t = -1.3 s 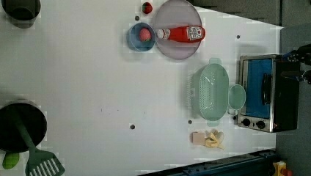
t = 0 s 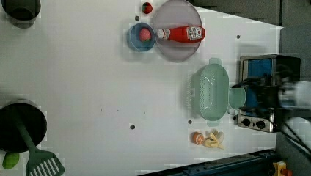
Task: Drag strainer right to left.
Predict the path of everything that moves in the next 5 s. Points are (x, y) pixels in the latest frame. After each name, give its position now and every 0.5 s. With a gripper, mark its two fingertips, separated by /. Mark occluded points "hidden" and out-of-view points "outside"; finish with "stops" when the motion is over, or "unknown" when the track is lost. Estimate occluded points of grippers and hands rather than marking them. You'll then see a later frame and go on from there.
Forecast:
green oval strainer: (210, 92) (210, 92) (209, 92) (204, 91) (195, 93) (183, 96) (170, 98) (156, 100) (143, 98) (132, 95) (125, 97)
black robot gripper: (232, 87)/(234, 110) (214, 87)/(215, 109) (199, 88)/(200, 108) (195, 89)/(195, 102) (185, 90)/(186, 101) (170, 91)/(170, 105) (154, 91)/(154, 108) (137, 90)/(137, 111) (122, 87)/(123, 111) (111, 85)/(112, 110) (109, 91)/(111, 117)

